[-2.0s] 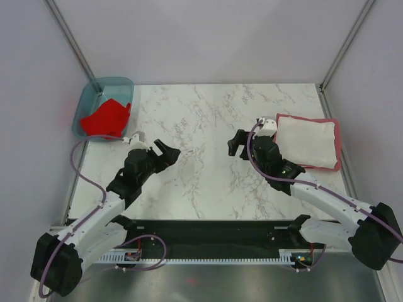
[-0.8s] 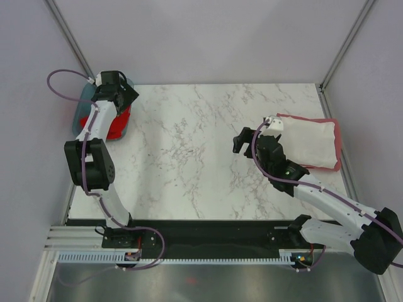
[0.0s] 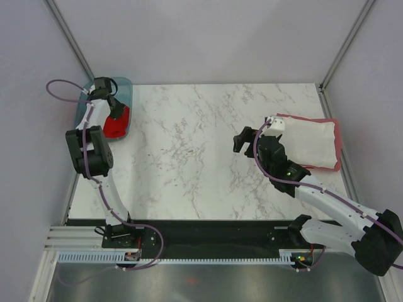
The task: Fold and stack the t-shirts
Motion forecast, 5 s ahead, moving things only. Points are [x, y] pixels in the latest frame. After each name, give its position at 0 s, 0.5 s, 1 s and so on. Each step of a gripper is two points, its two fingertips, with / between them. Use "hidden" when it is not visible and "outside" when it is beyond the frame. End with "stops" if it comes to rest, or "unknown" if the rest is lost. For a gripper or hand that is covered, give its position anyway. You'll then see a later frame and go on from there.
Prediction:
red t-shirt: [108, 120] [110, 110] [164, 85] [222, 137] [221, 157] stops
robot's left gripper: [122, 115]/[122, 115] [109, 92]/[109, 92] [158, 58]/[158, 58] [180, 107]/[196, 94] [174, 137]/[190, 130] [177, 150]/[195, 146] [177, 147]/[194, 144] [178, 149]/[195, 146] [200, 141]/[215, 141] [218, 140]/[231, 143] [225, 148]/[225, 148]
robot's right gripper: [235, 137]/[255, 140] [235, 137]/[255, 140] [238, 136]/[257, 140] [251, 133]/[271, 139] [238, 141]/[256, 144] [240, 149]/[255, 152] [227, 150]/[227, 150] [217, 143]/[224, 142] [242, 137]/[254, 140] [246, 136]/[259, 139] [246, 137]/[259, 141]

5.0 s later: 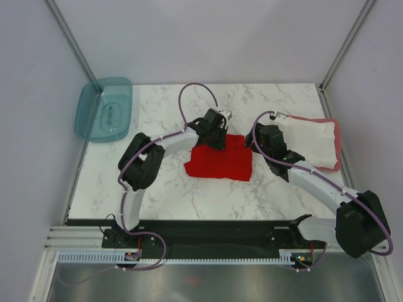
red t-shirt: [219, 158] [219, 158] [219, 158] [220, 157] [215, 154] [208, 149] [196, 137] [196, 137] [179, 96] [216, 131] [167, 127]
robot's left gripper: [224, 148]/[225, 148] [216, 145]/[228, 150] [220, 140]/[233, 148] [225, 143]/[225, 143] [218, 139]/[218, 139] [209, 130]/[209, 130] [205, 64]/[205, 64] [177, 48]/[177, 48] [189, 50]/[189, 50] [194, 51]/[194, 51] [141, 88]/[141, 88]
robot's right gripper: [246, 137]/[259, 141] [245, 137]/[259, 141] [246, 138]/[259, 142] [251, 137]/[265, 142] [251, 138]/[264, 143] [244, 141]/[259, 146] [243, 139]/[258, 144] [245, 137]/[261, 143] [247, 136]/[262, 142] [249, 136]/[264, 142] [249, 141]/[265, 148]

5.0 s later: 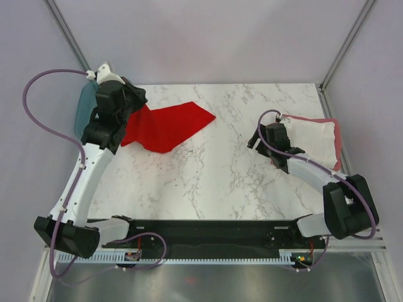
red t-shirt: [162, 126] [168, 126] [173, 126] [186, 130] [187, 149] [168, 159] [164, 163] [168, 161] [192, 152] stops
stack of folded white and pink shirts: [307, 142] [312, 142] [316, 142] [319, 142] stops
robot's left gripper: [143, 90]/[143, 90] [151, 91]/[151, 91] [157, 91]/[157, 91] [200, 92]/[200, 92] [182, 111]/[182, 111] [140, 119]/[140, 119] [129, 123]/[129, 123] [134, 120]/[134, 120] [135, 114]/[135, 114] [120, 119]/[120, 119] [99, 116]/[99, 116]
robot's right gripper: [250, 142]/[265, 149] [267, 145]/[282, 154] [253, 135]/[268, 141] [242, 140]/[258, 144] [249, 135]/[264, 140] [232, 146]/[247, 150] [217, 157]/[229, 158] [222, 159]/[222, 159] [262, 139]/[262, 139] [281, 136]/[281, 136] [319, 123]/[319, 123]

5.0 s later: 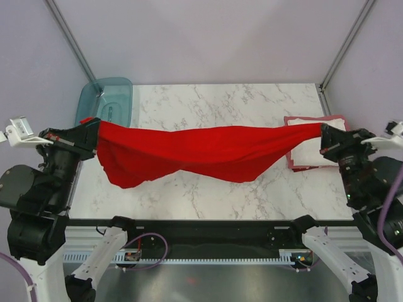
red t-shirt: [192, 151] [195, 158] [200, 155] [200, 155] [200, 155] [200, 155] [201, 152] stops
robot's left gripper: [98, 116]/[98, 116] [143, 90]/[143, 90] [146, 103]/[160, 91] [142, 134]/[157, 123] [137, 163]/[152, 149] [137, 176]/[151, 163] [136, 183]/[150, 171] [137, 183]/[148, 173] [143, 183]/[151, 176] [146, 182]/[151, 177] [149, 178]/[149, 178]
robot's right gripper: [323, 123]/[323, 123] [286, 111]/[286, 111] [263, 108]/[276, 115] [244, 162]/[259, 165] [238, 190]/[253, 192] [244, 198]/[251, 199] [253, 179]/[253, 179] [265, 173]/[265, 173] stops

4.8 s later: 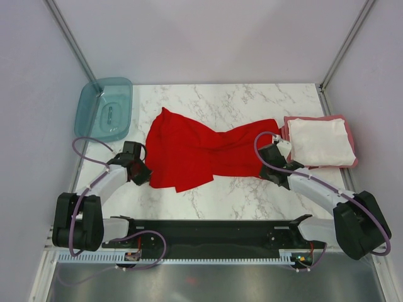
red t-shirt: [204, 151] [203, 149] [202, 142] [204, 144] [208, 164] [218, 158] [216, 157] [218, 167] [219, 150] [221, 163] [215, 153]
robot's left gripper: [149, 179]/[149, 179] [149, 171]/[149, 171] [145, 124]/[145, 124] [134, 127]/[134, 127] [118, 104]/[118, 104] [137, 123]/[137, 123] [117, 135]/[117, 135] [140, 108]/[140, 108] [119, 115]/[119, 115] [143, 120]/[143, 120] [129, 116]/[129, 116]
robot's right gripper: [265, 173]/[265, 173] [265, 170]/[265, 170] [266, 131]/[266, 131] [273, 127]/[273, 127] [302, 107]/[302, 107] [283, 123]/[283, 123] [306, 133]/[306, 133] [280, 98]/[280, 98] [295, 111]/[295, 111] [281, 107]/[281, 107] [291, 113]/[291, 113]

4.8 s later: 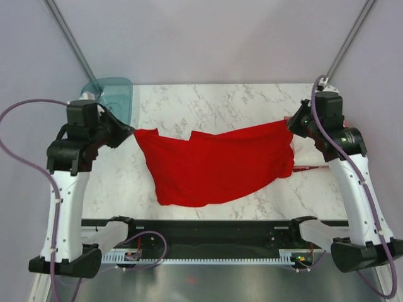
red t-shirt: [215, 162] [215, 134] [188, 144] [163, 168] [191, 163] [183, 148] [163, 134] [192, 182] [205, 187] [201, 162] [198, 143]
robot's left gripper: [134, 129]/[134, 129] [117, 80]/[117, 80] [24, 107]/[24, 107] outside [76, 56]/[76, 56] [90, 41]/[90, 41] outside [72, 67]/[72, 67] [141, 103]/[141, 103] [158, 82]/[158, 82] [158, 81]/[167, 68]
robot's right gripper: [288, 122]/[288, 122] [301, 91]/[301, 91] [338, 91]/[338, 91] [337, 90]/[337, 90] [308, 91]/[308, 91] [300, 77]/[300, 77] [379, 106]/[379, 106] [315, 99]/[315, 99] [275, 132]/[275, 132] [264, 111]/[264, 111] [260, 97]/[270, 108]

